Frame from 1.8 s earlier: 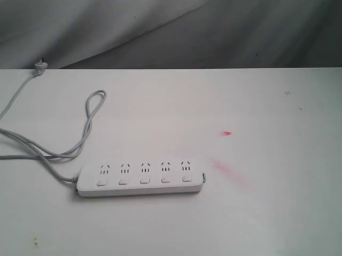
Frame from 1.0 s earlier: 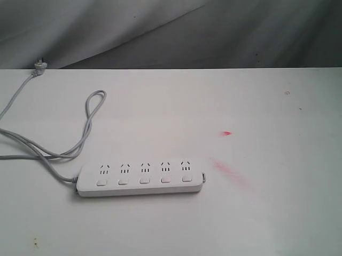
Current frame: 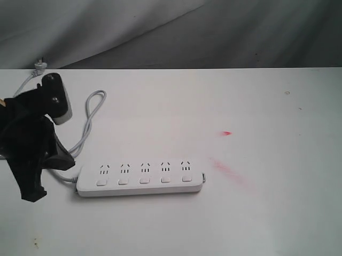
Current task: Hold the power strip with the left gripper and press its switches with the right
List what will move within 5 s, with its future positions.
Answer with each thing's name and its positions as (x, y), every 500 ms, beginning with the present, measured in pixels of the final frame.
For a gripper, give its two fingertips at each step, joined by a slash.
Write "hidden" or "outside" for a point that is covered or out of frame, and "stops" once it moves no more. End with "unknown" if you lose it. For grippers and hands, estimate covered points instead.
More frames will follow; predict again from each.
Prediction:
robot's left gripper: (75, 160)/(75, 160) (69, 158)/(69, 158) (70, 139)/(76, 179) (86, 144)/(88, 185) (81, 147)/(83, 184) (87, 163)/(86, 200) (87, 165)/(87, 201) (86, 163)/(87, 198) stops

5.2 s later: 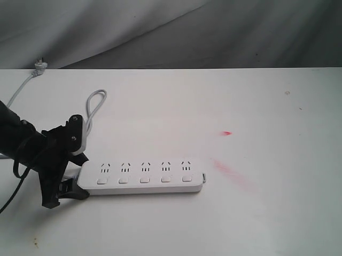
robot's right gripper: outside outside outside outside (259, 99)/(259, 99) (173, 93)/(173, 93) (126, 136)/(126, 136) (111, 148)/(111, 148) (97, 159)/(109, 141) (91, 174)/(101, 150) (93, 176)/(100, 152)

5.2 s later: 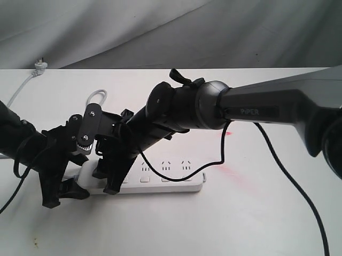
robot's right gripper: (92, 177)/(99, 152) (93, 177)/(99, 152) (94, 180)/(100, 155) (94, 181)/(100, 156) (96, 184)/(100, 159) (95, 184)/(100, 159) (93, 168)/(99, 143) (115, 174)/(121, 150) (119, 176)/(125, 152) (116, 179)/(121, 154) (117, 179)/(122, 154)

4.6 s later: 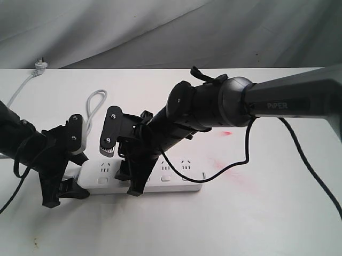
robot's right gripper: (116, 179)/(122, 154) (117, 180)/(123, 156) (116, 181)/(123, 157) (121, 184)/(128, 160) (120, 159)/(126, 134) (139, 175)/(145, 151) (140, 178)/(147, 154) (140, 178)/(147, 154) (140, 181)/(147, 158) (140, 176)/(146, 151) (151, 176)/(156, 151)

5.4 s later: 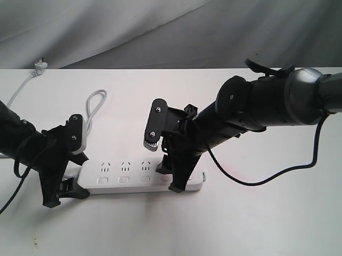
robot's right gripper: (158, 173)/(164, 149) (160, 175)/(166, 152) (165, 178)/(172, 155) (165, 178)/(172, 154) (163, 178)/(170, 154) (163, 179)/(169, 156) (160, 187)/(167, 164) (162, 166)/(169, 141) (181, 170)/(188, 147) (184, 177)/(191, 154) (184, 178)/(191, 155)

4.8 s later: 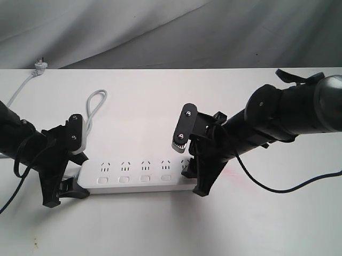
robot's right gripper: (184, 177)/(191, 154) (183, 180)/(191, 158) (182, 157)/(191, 134) (195, 129)/(196, 127) (211, 115)/(211, 115) (282, 81)/(282, 81) outside outside outside stops

